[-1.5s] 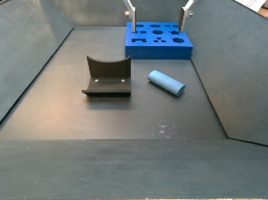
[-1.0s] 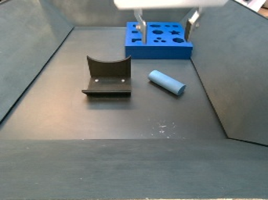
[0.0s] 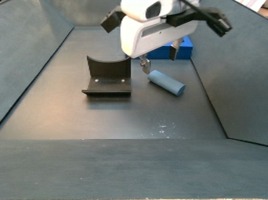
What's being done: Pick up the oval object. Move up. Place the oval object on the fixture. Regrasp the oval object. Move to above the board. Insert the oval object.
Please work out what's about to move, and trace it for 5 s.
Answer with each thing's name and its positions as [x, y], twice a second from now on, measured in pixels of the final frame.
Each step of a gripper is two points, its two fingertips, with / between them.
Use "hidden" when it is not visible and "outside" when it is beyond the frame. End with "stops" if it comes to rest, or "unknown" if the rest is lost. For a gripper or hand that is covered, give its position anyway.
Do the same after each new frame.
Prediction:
light blue oval peg: [166, 83] [166, 83] [166, 83] [166, 83] [166, 84] [166, 84] [166, 79] [165, 72] [165, 64] [168, 51] [169, 34]
gripper: [148, 71]/[170, 60] [155, 85]/[175, 72] [153, 89]/[172, 77] [154, 92]/[174, 80] [160, 89]/[169, 83] [161, 89]/[170, 83] [158, 87]/[167, 82] [158, 82]/[167, 76] [159, 71]/[169, 66] [161, 57]/[171, 52] [164, 36]/[175, 32]

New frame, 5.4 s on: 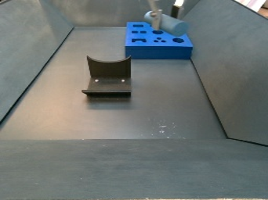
light blue oval peg: [166, 23] [149, 25] [135, 26] [120, 22] [108, 18] [106, 15] [108, 25] [109, 53] [108, 69] [108, 72] [108, 72]
gripper: [159, 28]/[171, 25] [140, 28]/[155, 27] [126, 29]/[142, 29] [113, 24]/[129, 25] [99, 20]/[115, 22] [99, 18]/[115, 19] [100, 26]/[116, 26] [101, 55]/[115, 55] [93, 69]/[122, 69] [89, 51]/[121, 50] [86, 30]/[120, 29]

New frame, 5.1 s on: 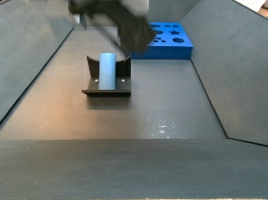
gripper: [86, 23]/[121, 22] [89, 6]/[123, 3] [89, 8]/[123, 4] [88, 9]/[124, 5] [89, 8]/[125, 5] [89, 7]/[126, 4] [88, 6]/[126, 2] [90, 15]/[127, 11] [93, 41]/[127, 38] [95, 60]/[126, 58] [95, 69]/[125, 66]

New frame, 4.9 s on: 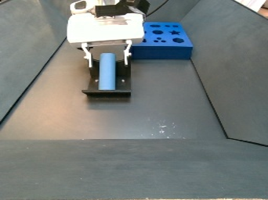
light blue oval peg: [108, 72] [109, 71] [95, 51] [83, 27] [80, 6] [107, 0] hidden hidden hidden hidden hidden
gripper: [95, 68]/[125, 66] [103, 67]/[117, 66] [88, 47]/[103, 46] [73, 20]/[89, 19] outside outside outside outside outside outside outside

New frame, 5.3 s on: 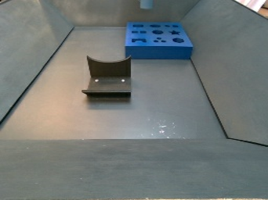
light blue oval peg: [147, 1] [150, 3] [153, 5] [156, 7] [157, 9] [157, 11] [157, 12] stops
gripper: outside outside [150, 1]/[159, 2] [151, 4]/[160, 4] [152, 6]/[162, 7] [153, 8]/[162, 9] [152, 9]/[162, 9] [152, 9]/[162, 9] [153, 9]/[162, 9] [153, 9]/[162, 9] [150, 10]/[160, 10]

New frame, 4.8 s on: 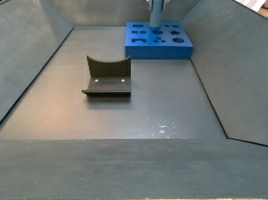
light blue oval peg: [157, 13] [157, 15] [157, 16] [157, 18] [157, 18] [156, 18] [155, 18] [155, 18] [156, 19] [157, 20] [157, 20]
gripper: [152, 9]/[161, 10] [151, 11]/[160, 11] [152, 13]/[161, 13] [153, 15]/[162, 15] [153, 14]/[162, 15] [149, 13]/[159, 14] [150, 15]/[159, 15] [151, 15]/[160, 16] [151, 15]/[160, 15] [152, 16]/[162, 17] [153, 17]/[162, 18]

